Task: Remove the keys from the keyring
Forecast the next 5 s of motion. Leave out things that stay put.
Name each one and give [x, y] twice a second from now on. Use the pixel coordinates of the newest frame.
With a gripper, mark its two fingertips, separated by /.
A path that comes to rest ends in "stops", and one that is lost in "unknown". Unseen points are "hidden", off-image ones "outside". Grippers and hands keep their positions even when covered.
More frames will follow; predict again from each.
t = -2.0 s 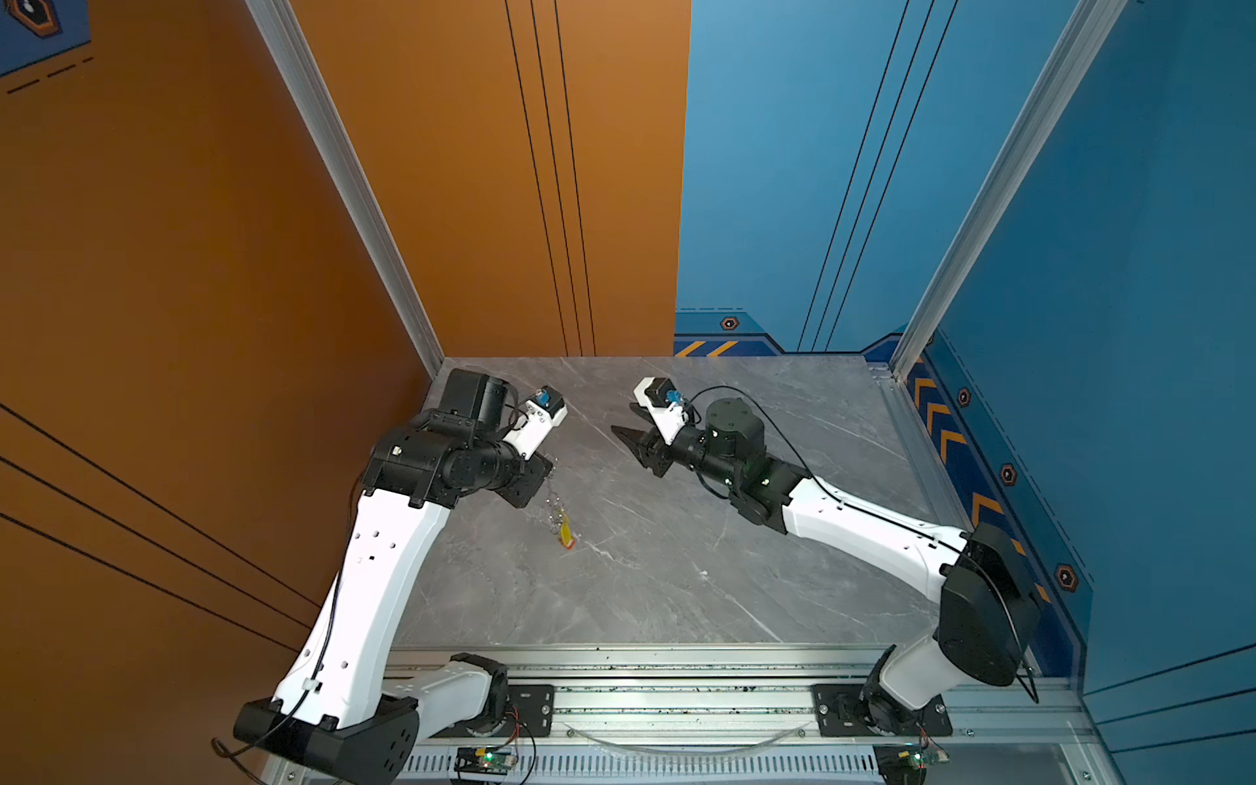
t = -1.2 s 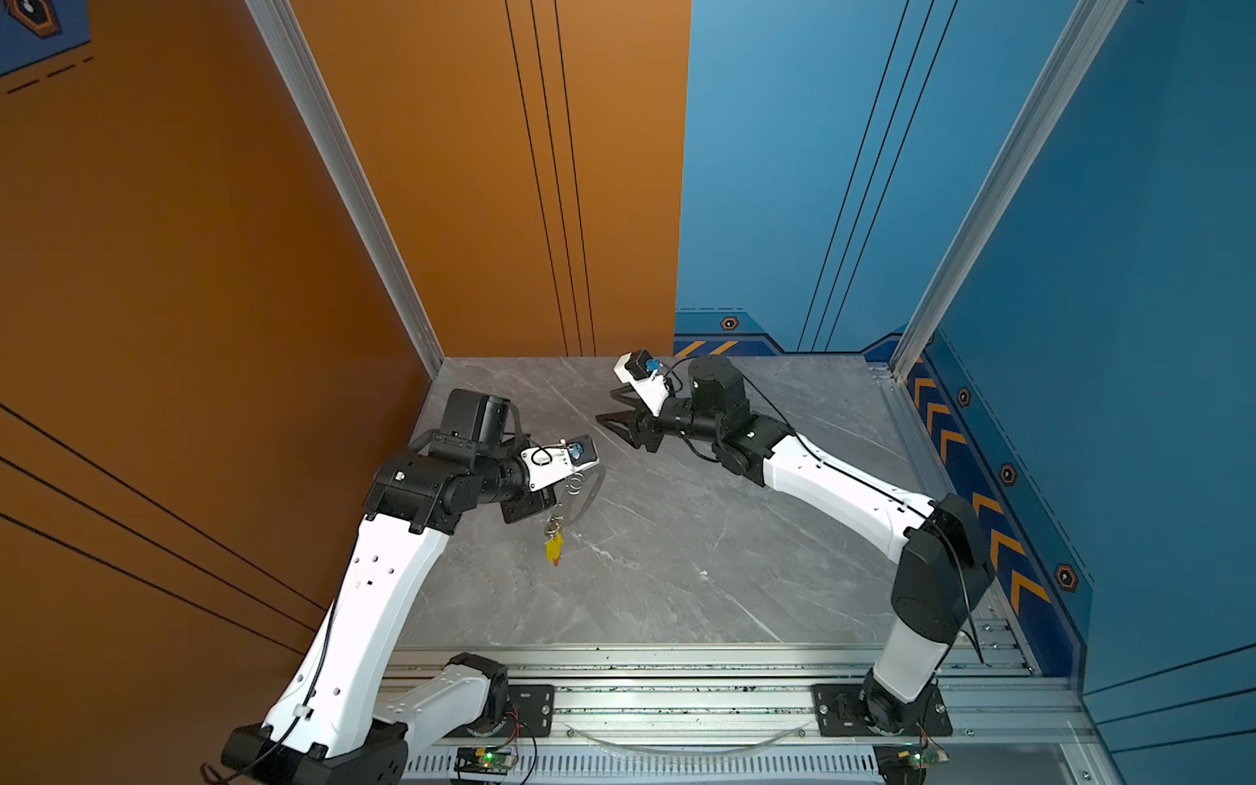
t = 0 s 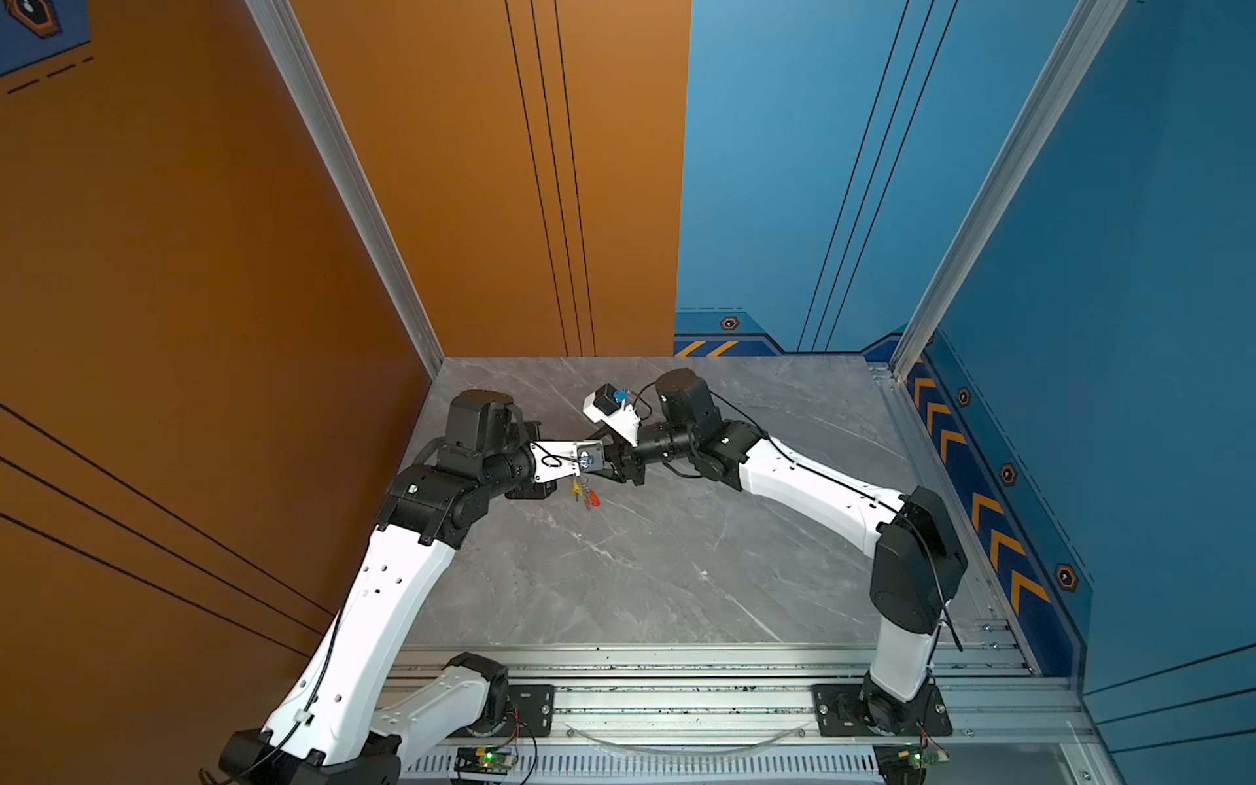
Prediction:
metal keyring with grey loop: [585, 481] [575, 487] [571, 483] [573, 471] [576, 471] [578, 471] [577, 471] [571, 471] [566, 470] [565, 463] [560, 456]
yellow key: [577, 491] hidden hidden hidden hidden hidden hidden hidden hidden hidden [553, 466]
red key: [591, 498] [606, 491] [600, 485] [575, 475] [583, 478] [591, 482] [592, 475] [599, 476] [595, 474] [595, 477] hidden
robot's right gripper: [576, 466]/[579, 450] [573, 459]/[575, 451] [573, 461]/[575, 453] [573, 451]/[573, 450] [574, 444]/[574, 444] [573, 440]/[573, 439] [575, 436]/[575, 436] [571, 437]/[572, 436] [567, 450]/[569, 442] [557, 444]/[561, 435] [557, 439]/[558, 438]

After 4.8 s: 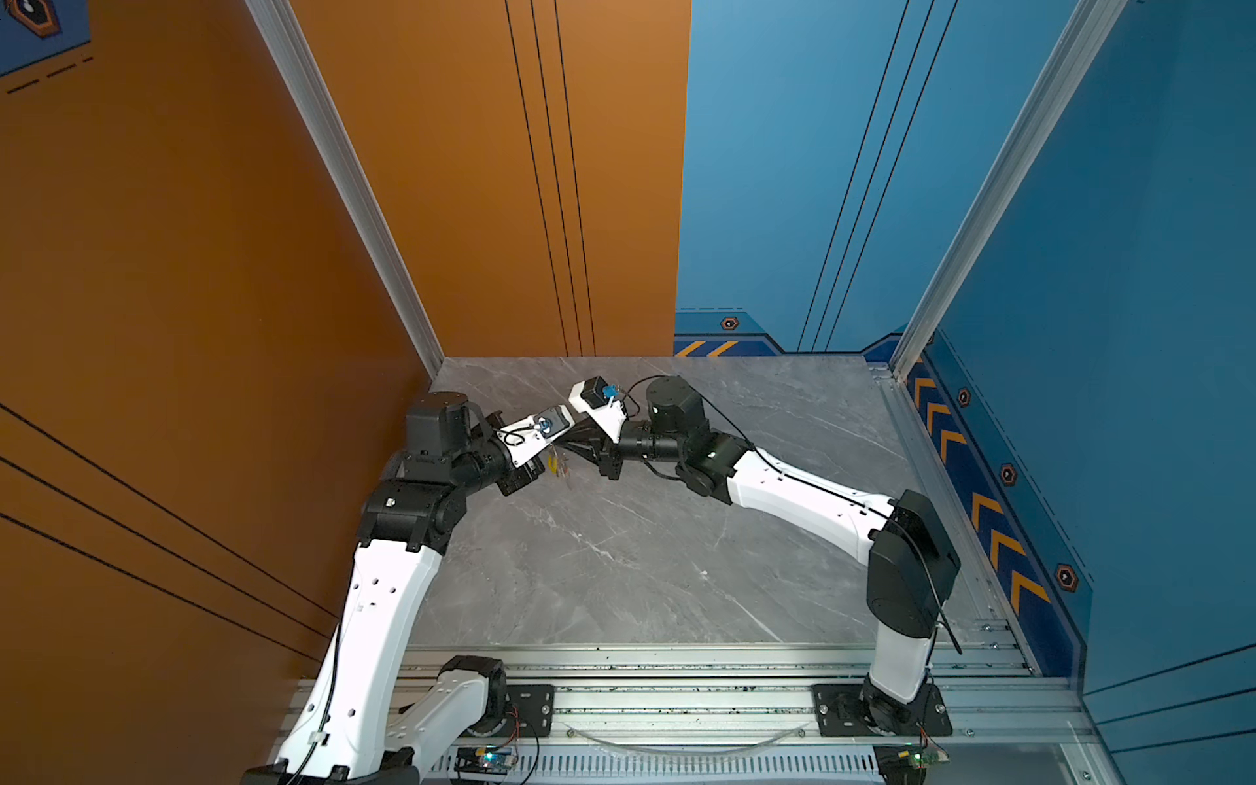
metal keyring with grey loop: [561, 457] [557, 455] [567, 461] [565, 456] [563, 451] [558, 455] [545, 451] [546, 451] [567, 453] [575, 476] [566, 491]
yellow key: [552, 463] [555, 469] [559, 465] [560, 462] [561, 459] [542, 464] [517, 484] [534, 482] [551, 493] [562, 515] [552, 518]
red key: hidden [553, 481] [571, 477] [570, 474] [569, 471] hidden [502, 502] hidden [571, 500] [573, 523] [541, 526]
robot's left gripper: [548, 432]/[549, 433] [547, 431]/[547, 432] [537, 431]/[537, 432] [535, 434]/[535, 435] [534, 430]/[535, 431] [533, 426]/[533, 428] [533, 428]/[533, 430] [532, 428]/[533, 430] [538, 433]/[539, 435] [561, 455]/[561, 456] [564, 458]/[564, 460]
robot's right gripper: [557, 440]/[559, 435] [558, 439]/[558, 438] [563, 434]/[564, 433] [564, 426]/[564, 426] [563, 423]/[563, 422] [555, 431]/[561, 420] [549, 440]/[553, 427] [555, 446]/[561, 425] [585, 409]/[594, 387] [588, 414]/[595, 394] [585, 453]/[588, 434]

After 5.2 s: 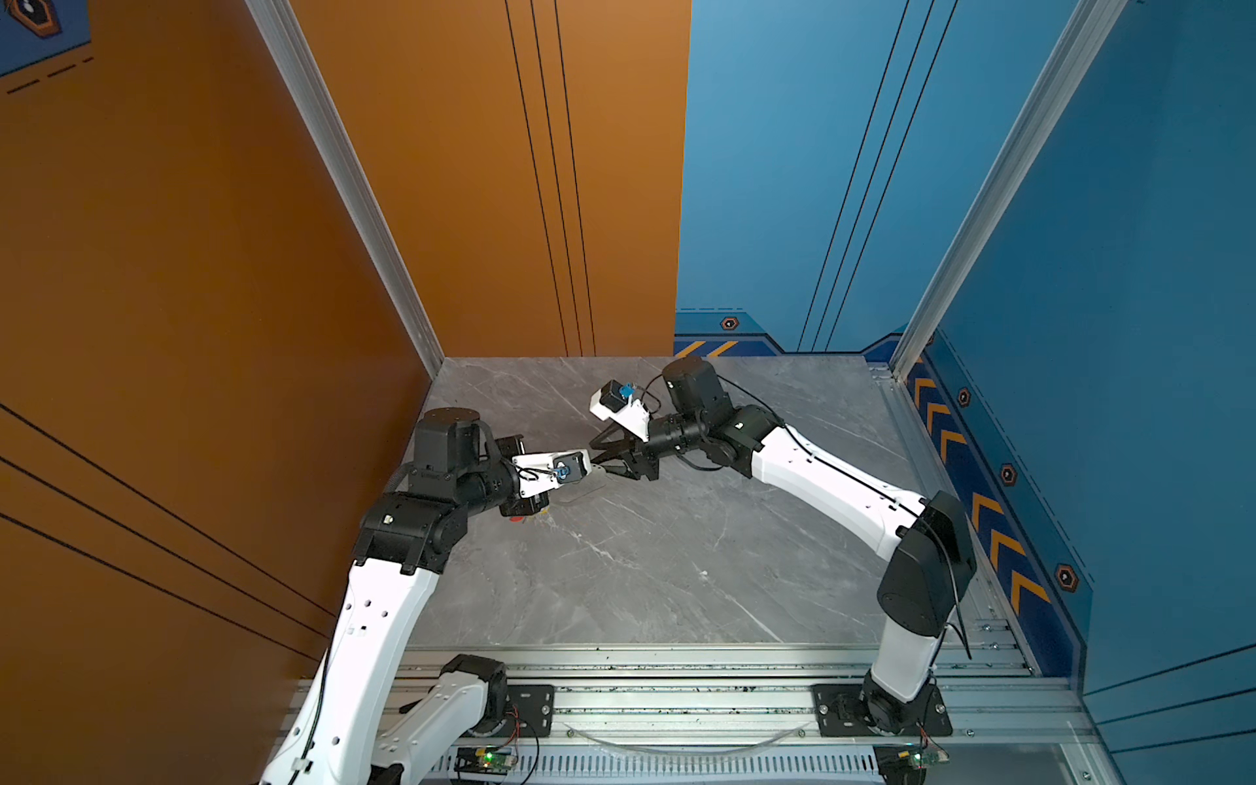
metal keyring with grey loop: [561, 491] [596, 492] [592, 488] [587, 485] [589, 487] [589, 486] [585, 480] [586, 477] [601, 465] [632, 467] [659, 453]
yellow key: [544, 512] [573, 504] [564, 503] [559, 498] [568, 497] [573, 497] hidden hidden hidden [634, 469] [654, 455]
red key: [518, 518] [589, 514] hidden hidden hidden [582, 495] [579, 490] hidden hidden [636, 473] [657, 459]
robot's left gripper: [562, 458]/[562, 459] [565, 458]/[565, 460] [568, 460]/[569, 461] [568, 458]/[568, 460] [573, 460]/[573, 461] [570, 459]/[570, 460] [556, 454]/[557, 455] [544, 456]/[545, 457] [541, 459]/[542, 460] [574, 511]/[575, 513] [608, 527]/[608, 527]
robot's right gripper: [588, 466]/[591, 447] [580, 475]/[582, 457] [575, 469]/[576, 460] [577, 477]/[577, 464] [577, 475]/[577, 471] [580, 476]/[580, 475] [582, 460]/[582, 459] [579, 446]/[579, 445] [580, 434]/[580, 433] [628, 443]/[629, 442] [661, 431]/[661, 431]

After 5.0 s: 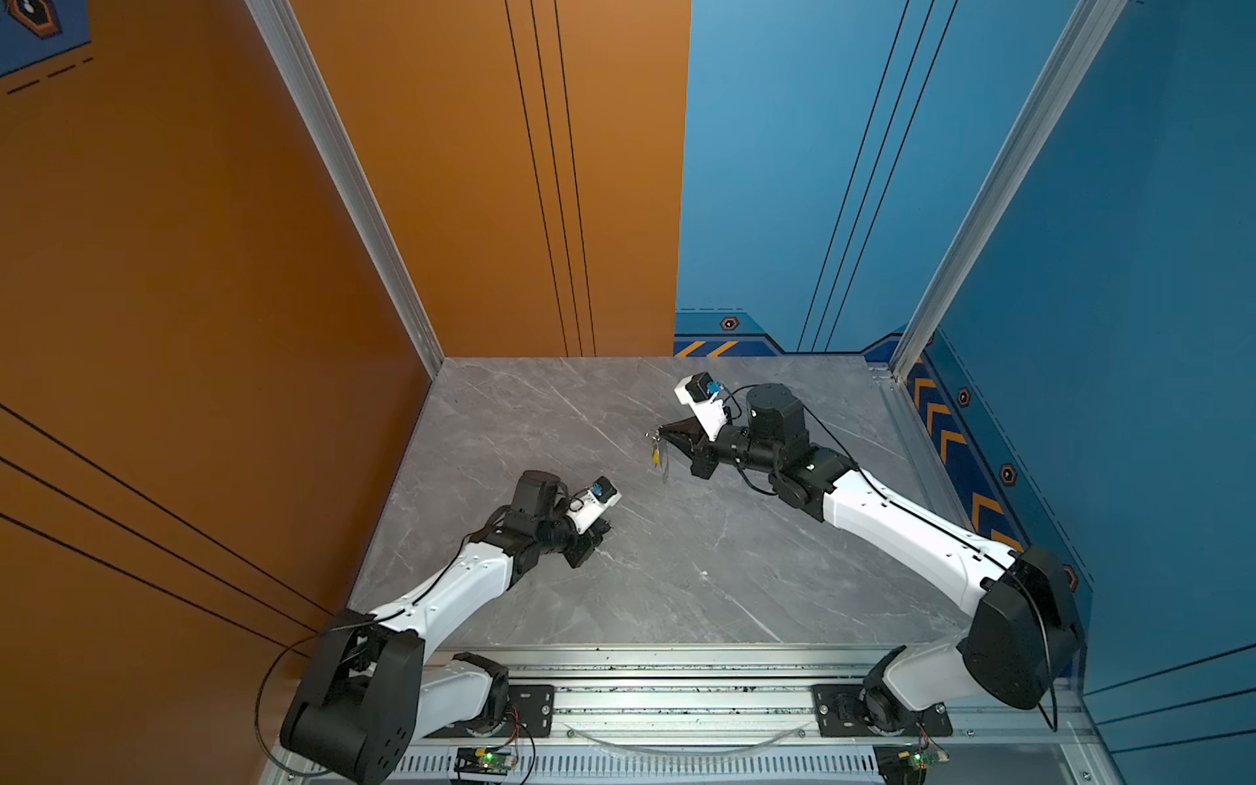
metal keyring with grey loop: [659, 453] [665, 461] [654, 440] [643, 419] [632, 424] [630, 426] [630, 426] [630, 426] [631, 427] [621, 431] [596, 454]
yellow key: [653, 455] [661, 465] [648, 443] [634, 421] [629, 424] [630, 427] [628, 431] [630, 435] [624, 434] [596, 428] [576, 430]
red key: [657, 459] [659, 477] [652, 455] [645, 433] [636, 431] [635, 432] [634, 430] [634, 428] [632, 428] [618, 427] [597, 428]
robot's left gripper: [608, 526]/[608, 527] [604, 517]/[615, 532] [588, 452]/[608, 471] [613, 428]/[623, 442] [621, 419]/[626, 429] [624, 420]/[629, 430] [625, 423]/[628, 429] [630, 423]/[633, 429] [626, 421]/[626, 422] [592, 415]/[592, 416] [572, 416]/[573, 418]
robot's right gripper: [661, 431]/[661, 431] [668, 440]/[669, 440] [665, 428]/[666, 427] [646, 396]/[646, 395] [630, 402]/[631, 402] [629, 401]/[630, 400] [628, 402]/[628, 401] [628, 402]/[628, 401] [627, 400]/[627, 400] [624, 409]/[624, 408] [602, 450]/[604, 444]

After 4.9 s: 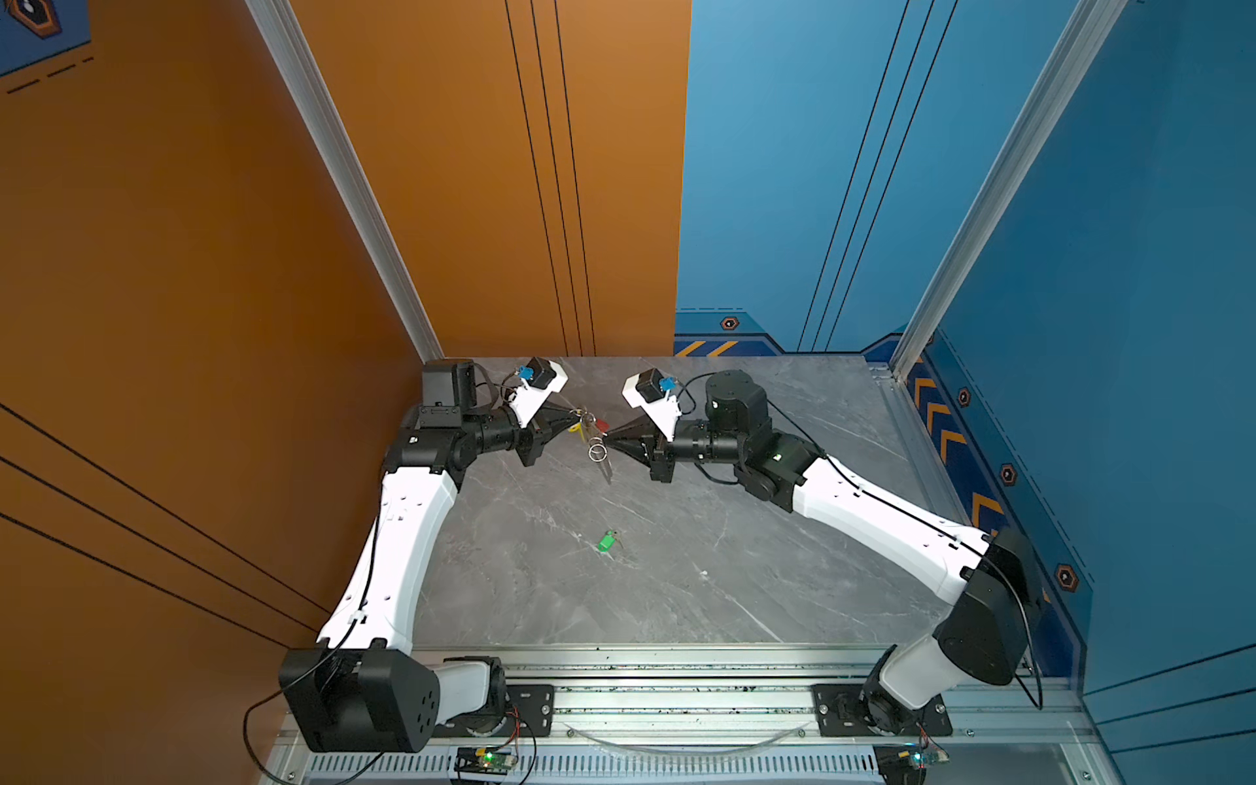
metal keyring with grey loop: [599, 453] [583, 456] [581, 471] [579, 481] [585, 483] [586, 491] [587, 498] [591, 500] [595, 502] [593, 504] [602, 500]
yellow key: [577, 428] [571, 436] hidden hidden [581, 459] hidden hidden hidden hidden hidden [577, 485]
red key: [600, 426] [584, 438] [591, 445] [601, 461] hidden hidden hidden hidden [618, 508] hidden [603, 481]
robot's left gripper: [576, 415]/[577, 417] [564, 417]/[565, 419] [570, 434]/[571, 436] [575, 438]/[576, 440] [572, 438]/[572, 440] [575, 451]/[576, 453] [590, 463]/[591, 465] [589, 467]/[590, 469] [587, 465]/[588, 467] [590, 459]/[590, 461] [590, 455]/[591, 457]
robot's right gripper: [604, 441]/[605, 438] [604, 458]/[611, 442] [601, 432]/[607, 414] [584, 453]/[587, 441] [583, 451]/[583, 450] [592, 463]/[592, 462] [596, 475]/[596, 474] [605, 490]/[610, 472] [607, 491]/[615, 469] [600, 472]/[605, 459] [600, 469]/[601, 466]

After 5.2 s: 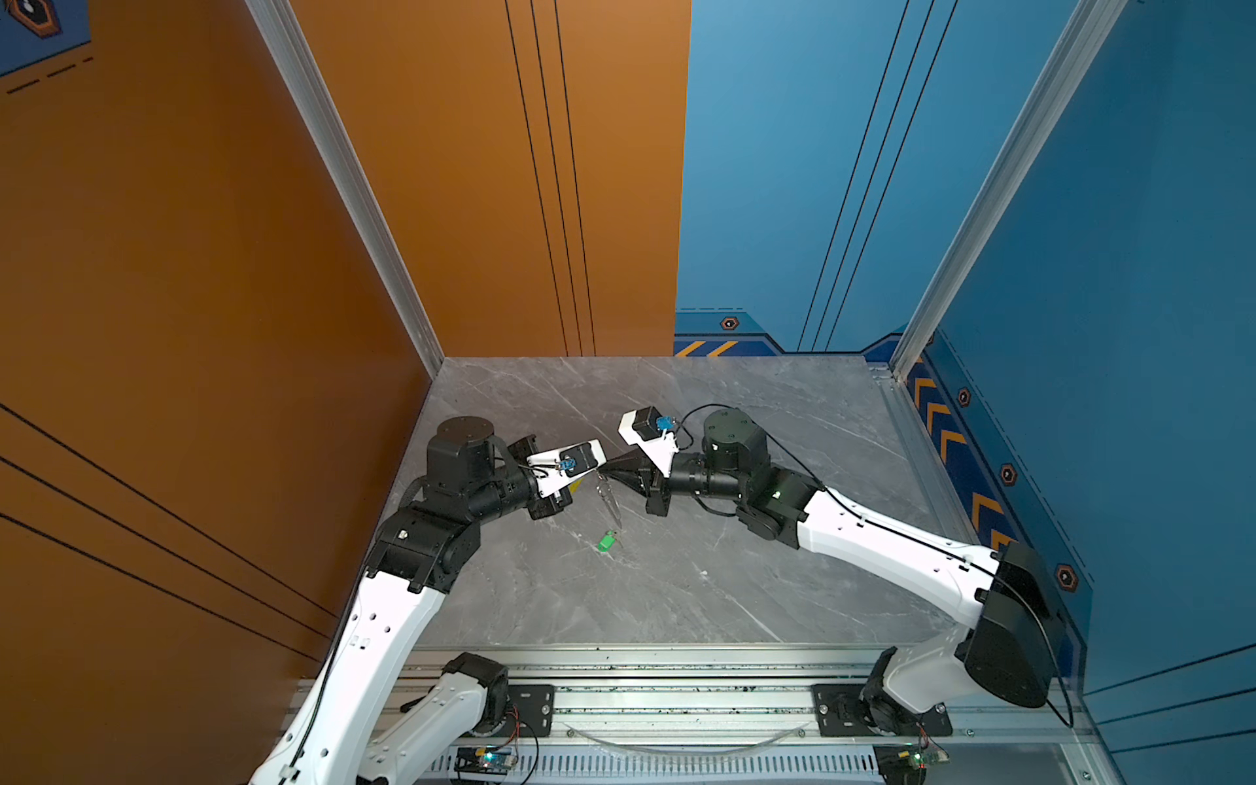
metal keyring with grey loop: [606, 498] [609, 500] [610, 493] [607, 484] [603, 483] [599, 490] [598, 489] [593, 484] stops
yellow key: [577, 485] hidden [593, 475] [591, 464] [591, 462] [587, 466] [579, 468] [583, 457] [587, 446] stops
red key: [603, 481] [604, 483] [600, 481] hidden hidden hidden hidden hidden hidden [606, 455] hidden

